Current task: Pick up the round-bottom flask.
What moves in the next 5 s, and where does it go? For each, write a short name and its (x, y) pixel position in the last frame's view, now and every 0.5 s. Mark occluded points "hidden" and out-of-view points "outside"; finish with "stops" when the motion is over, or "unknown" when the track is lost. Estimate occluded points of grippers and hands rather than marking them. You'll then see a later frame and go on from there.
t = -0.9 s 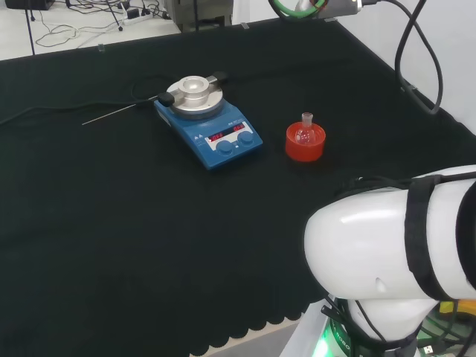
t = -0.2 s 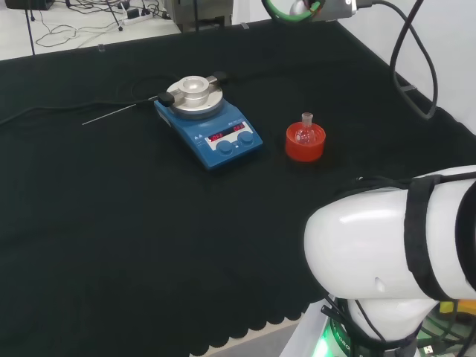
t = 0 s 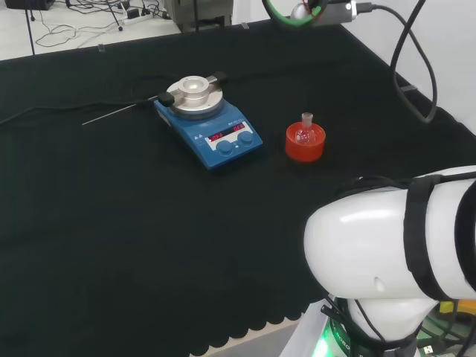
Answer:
robot's hand: outside outside (287, 6) (299, 34) (306, 49) (310, 77) (312, 95) (314, 106) (312, 109) (312, 113) (308, 116)

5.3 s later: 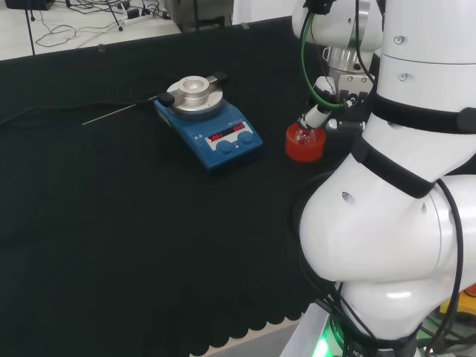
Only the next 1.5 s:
clear glass round-bottom flask: (306, 132) (305, 131) (306, 120) (307, 112)
robot's hand: (308, 117) (308, 120) (308, 119) (309, 102)

